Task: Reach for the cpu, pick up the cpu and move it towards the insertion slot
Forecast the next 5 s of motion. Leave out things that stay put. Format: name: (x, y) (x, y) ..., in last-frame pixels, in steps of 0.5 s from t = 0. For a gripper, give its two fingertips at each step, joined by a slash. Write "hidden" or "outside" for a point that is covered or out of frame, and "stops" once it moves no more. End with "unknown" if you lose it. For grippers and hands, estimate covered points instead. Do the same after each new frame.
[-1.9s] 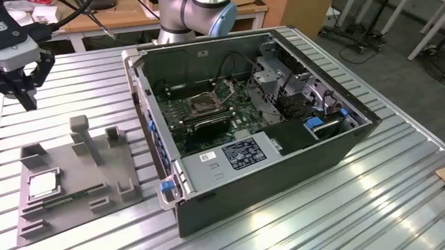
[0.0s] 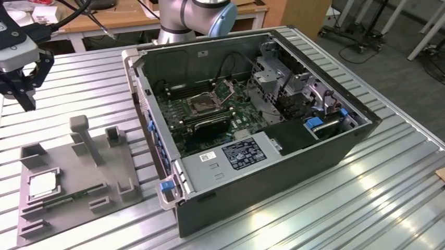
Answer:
gripper: (41, 120)/(41, 120) (40, 120)/(40, 120) (39, 121)/(39, 121) (37, 121)/(37, 121) (36, 122)/(36, 122) (35, 122)/(35, 122) (34, 122)/(34, 122) (33, 122)/(33, 123) stops

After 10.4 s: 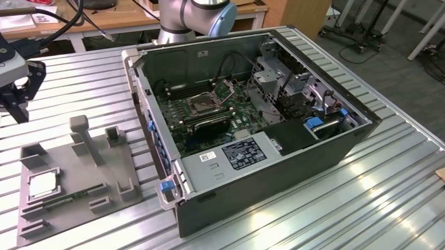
gripper: (35, 132)/(35, 132) (35, 133)/(35, 133) (35, 133)/(35, 133) (34, 134)/(34, 134) (33, 136)/(32, 136) (32, 136)/(32, 136) (32, 136)/(31, 136) (31, 138)/(31, 138) (30, 141)/(30, 141) (30, 143)/(29, 143) (30, 144)/(30, 145)

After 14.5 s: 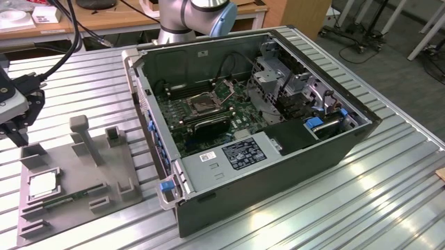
gripper: (36, 153)/(35, 153) (36, 153)/(35, 153) (35, 154)/(35, 154) (34, 154)/(34, 154) (30, 155)/(30, 155) (29, 156)/(29, 156) stops

